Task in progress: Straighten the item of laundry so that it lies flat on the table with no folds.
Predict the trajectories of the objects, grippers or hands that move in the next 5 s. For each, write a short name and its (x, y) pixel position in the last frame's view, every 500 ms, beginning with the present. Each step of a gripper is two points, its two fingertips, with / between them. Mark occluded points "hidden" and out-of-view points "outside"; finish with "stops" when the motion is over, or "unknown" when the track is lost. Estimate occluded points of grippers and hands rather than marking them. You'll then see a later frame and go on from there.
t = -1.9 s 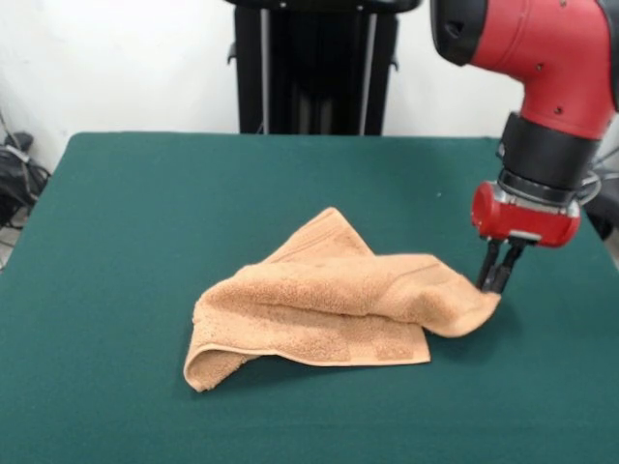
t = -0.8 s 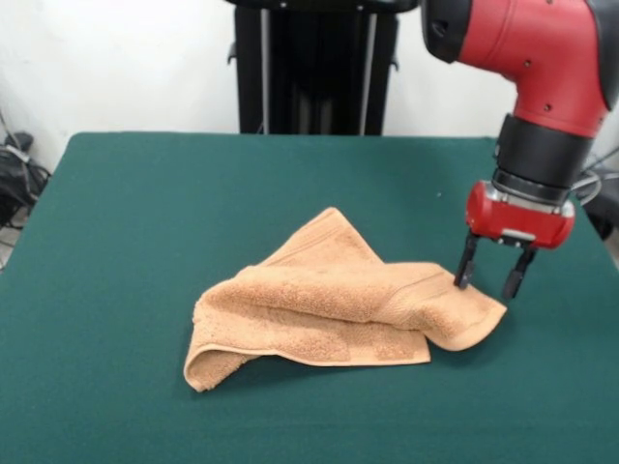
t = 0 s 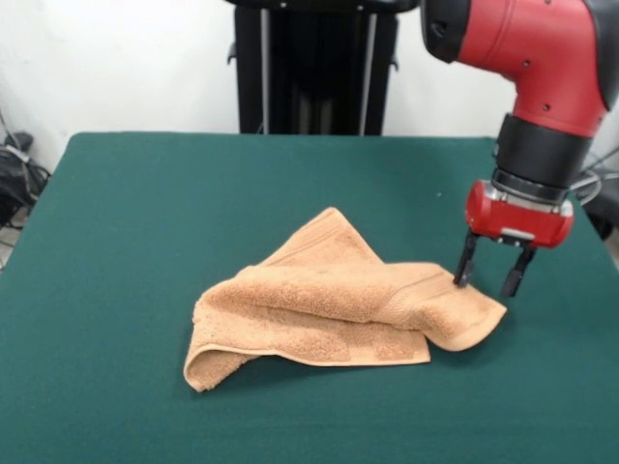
gripper: (502, 295)/(467, 288) (513, 304)/(478, 297) (501, 309)/(467, 302) (484, 313)/(451, 306) (485, 312)/(451, 305) (498, 303)/(464, 297) (514, 285)/(479, 279) (511, 295)/(477, 289) (507, 309)/(474, 303) (509, 313)/(476, 308) (509, 313)/(476, 307)

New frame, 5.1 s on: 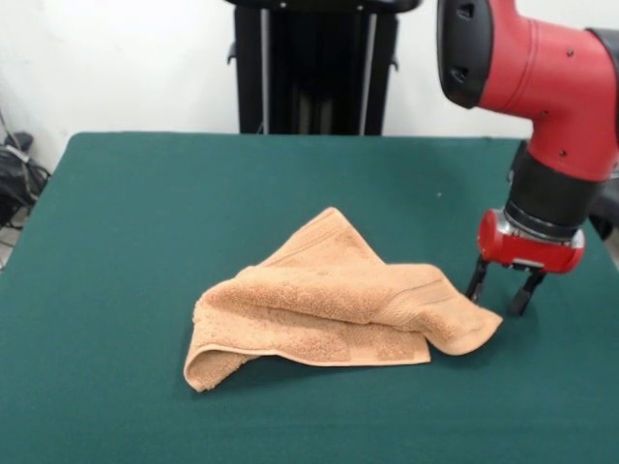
gripper: (510, 313)/(477, 307) (525, 319)/(491, 314) (540, 330)/(505, 325) (541, 318)/(506, 313) (555, 296)/(517, 290) (537, 303)/(500, 297) (517, 308)/(483, 302) (517, 308)/(483, 302) (525, 306)/(489, 300) (524, 307)/(489, 301) (517, 315)/(482, 309)

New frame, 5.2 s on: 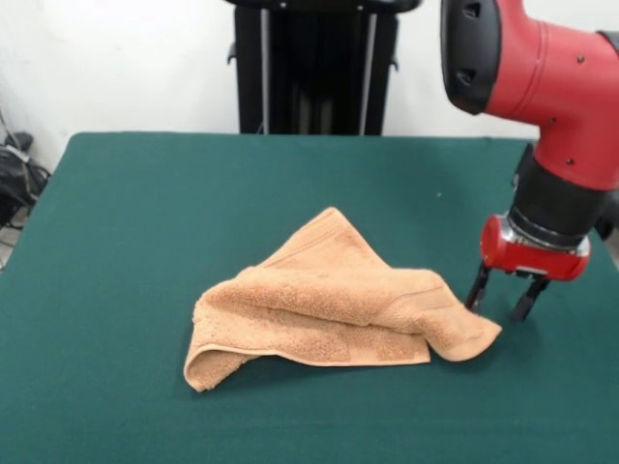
gripper: (512, 319)/(478, 313) (504, 328)/(504, 328) (515, 328)/(515, 328) (547, 329)/(511, 323) (544, 330)/(508, 324) (542, 331)/(506, 325) (541, 324)/(506, 318) (546, 319)/(511, 313) (558, 325)/(521, 319) (547, 338)/(510, 332) (533, 341)/(496, 335)

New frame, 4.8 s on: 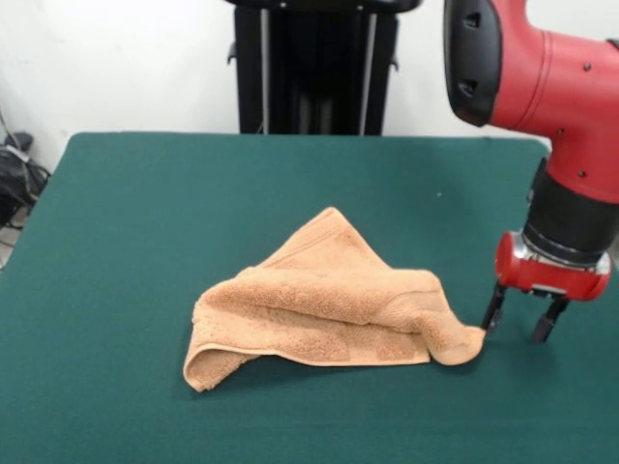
gripper: (533, 341)/(496, 335) (533, 341)/(496, 335) (544, 338)/(506, 332) (559, 334)/(519, 328) (561, 334)/(521, 327) (556, 335)/(516, 328) (554, 335)/(514, 328) (556, 335)/(515, 328) (558, 335)/(517, 327) (551, 336)/(510, 329) (548, 337)/(507, 329)

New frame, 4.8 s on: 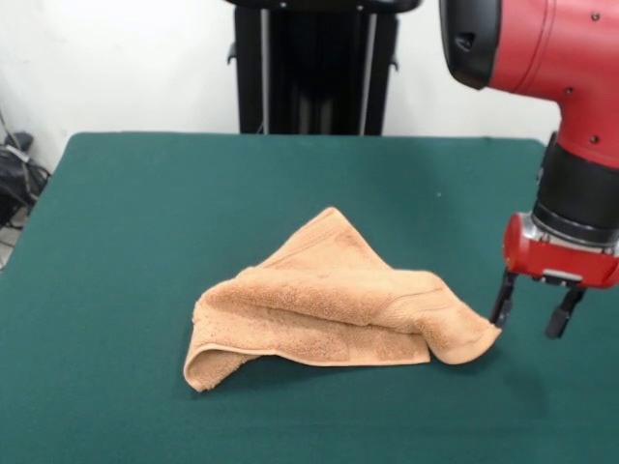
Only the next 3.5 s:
gripper: (548, 337)/(507, 329) (548, 337)/(507, 329) (545, 337)/(504, 330) (521, 339)/(480, 330) stops

